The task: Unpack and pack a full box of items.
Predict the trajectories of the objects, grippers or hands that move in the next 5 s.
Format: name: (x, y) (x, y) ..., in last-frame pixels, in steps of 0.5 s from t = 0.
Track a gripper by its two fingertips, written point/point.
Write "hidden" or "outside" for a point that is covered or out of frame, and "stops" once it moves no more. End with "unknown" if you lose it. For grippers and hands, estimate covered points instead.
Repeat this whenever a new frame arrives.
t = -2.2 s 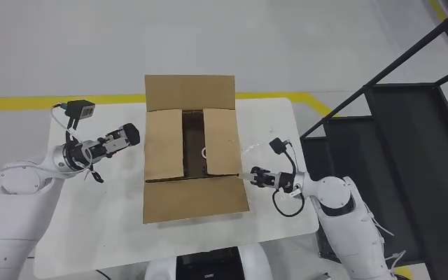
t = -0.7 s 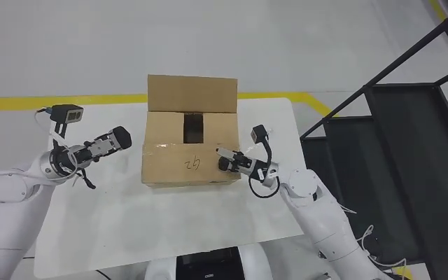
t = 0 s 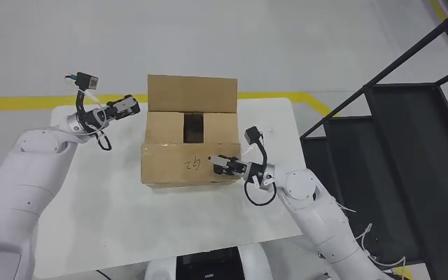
brown cardboard box: (191, 140) (191, 140) (191, 140) (191, 140) (191, 140) (193, 142) (195, 145) (195, 149) stops
robot's left gripper: (140, 101)/(133, 101) (142, 91)/(143, 93) (144, 83)/(150, 84) (140, 80)/(148, 83) (144, 83)/(155, 83) (151, 75)/(157, 78) (152, 92)/(147, 100) (162, 115)/(160, 126) (166, 134)/(165, 144) (163, 135)/(159, 137) (160, 145)/(159, 144)
robot's right gripper: (210, 159)/(215, 164) (213, 156)/(216, 162) (210, 160)/(214, 165) (206, 160)/(211, 164) (209, 160)/(213, 165) (210, 160)/(214, 165) (205, 162)/(211, 167) (204, 162)/(211, 166) (204, 162)/(212, 165) stops

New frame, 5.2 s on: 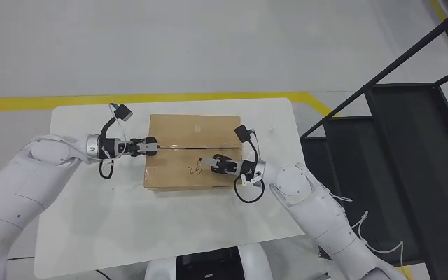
robot's right gripper: (200, 160)/(213, 163) (231, 142)/(239, 143) (258, 135)/(278, 141) (260, 131)/(288, 132) (259, 133)/(287, 131) (258, 132)/(287, 130) (255, 130)/(283, 131) (261, 127)/(278, 127) (273, 119)/(274, 119) (258, 131)/(280, 127) (254, 131)/(272, 129)

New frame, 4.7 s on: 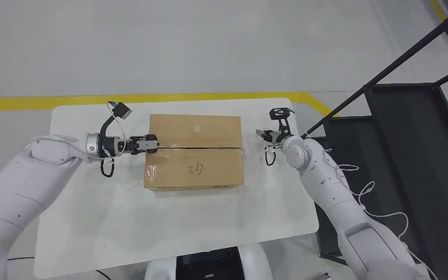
robot's right gripper: (254, 132)/(281, 129) (256, 129)/(268, 128) (252, 129)/(279, 128) (258, 129)/(268, 128) (266, 121)/(266, 121) (279, 117)/(279, 117) (261, 123)/(261, 123) (252, 125)/(252, 125) (260, 127)/(260, 127) (268, 131)/(268, 131) (271, 136)/(271, 136)

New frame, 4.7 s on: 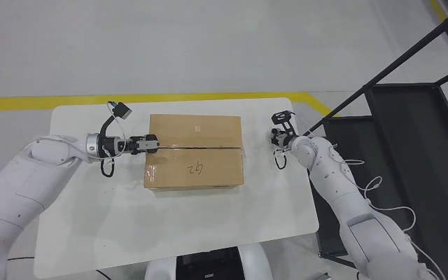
clear tape strip: (256, 146) (256, 146) (256, 146) (257, 147) (261, 151) (264, 152) (269, 156) stops
robot's right gripper: (270, 134)/(270, 134) (267, 133)/(267, 133) (261, 128)/(261, 128) (264, 134)/(265, 134) (270, 138)/(270, 138) (274, 133)/(274, 133) (285, 145)/(285, 145) (287, 147)/(292, 146) (277, 150)/(303, 147) (276, 153)/(300, 148) (278, 153)/(293, 150)

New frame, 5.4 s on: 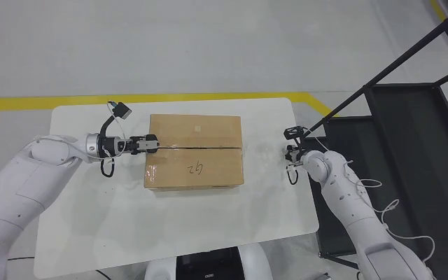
clear tape strip: (269, 156) (268, 148) (267, 146) (252, 137) (229, 136) (209, 134) (213, 120) (211, 122) (199, 131) (189, 141) (182, 148)
robot's right gripper: (285, 151)/(286, 151) (285, 144)/(285, 144) (282, 142)/(282, 142) (271, 130)/(271, 130) (241, 136)/(241, 136) (217, 128)/(216, 128) (227, 115)/(227, 115) (218, 115)/(218, 115) (206, 123)/(206, 123) (201, 136)/(201, 136) (195, 145)/(195, 145)

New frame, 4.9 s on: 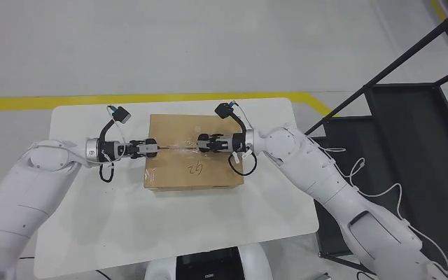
clear tape strip: (183, 148) (177, 150) (177, 150) (177, 150) (180, 155) (180, 156) (178, 156) (176, 155) stops
robot's left gripper: (156, 148)/(157, 148) (152, 142)/(149, 143) (159, 143)/(156, 144) (167, 147)/(166, 144) (168, 148)/(168, 145) (165, 147)/(165, 146) (159, 142)/(157, 141) (152, 146)/(149, 144) (150, 145)/(145, 143) (150, 155)/(146, 151) (144, 147)/(137, 143)
robot's right gripper: (196, 144)/(196, 144) (193, 145)/(193, 145) (194, 142)/(194, 142) (190, 144)/(192, 143) (188, 152)/(199, 139) (197, 165)/(208, 149) (187, 174)/(199, 159) (169, 176)/(180, 162) (164, 173)/(168, 165) (168, 168)/(174, 163) (170, 162)/(180, 155)

